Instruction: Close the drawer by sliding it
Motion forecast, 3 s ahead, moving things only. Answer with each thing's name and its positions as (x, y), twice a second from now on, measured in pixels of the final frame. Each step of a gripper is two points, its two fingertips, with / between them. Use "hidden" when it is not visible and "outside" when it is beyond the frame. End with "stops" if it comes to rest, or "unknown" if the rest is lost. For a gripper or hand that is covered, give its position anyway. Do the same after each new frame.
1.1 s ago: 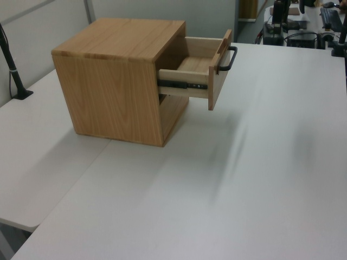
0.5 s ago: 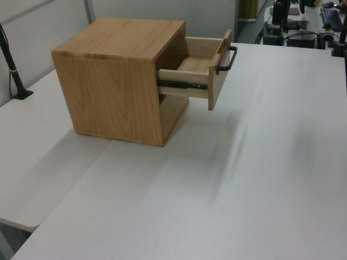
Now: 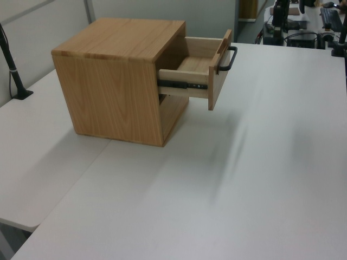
wooden drawer with black handle: (197, 69) (197, 69) (185, 68) (165, 67) (149, 66) stops
gripper: (281, 29)/(277, 37) (267, 53)/(267, 54) (229, 66)/(229, 66) (196, 65)/(196, 65) (180, 65)/(180, 65) (185, 64)/(185, 64) (234, 53)/(233, 55)

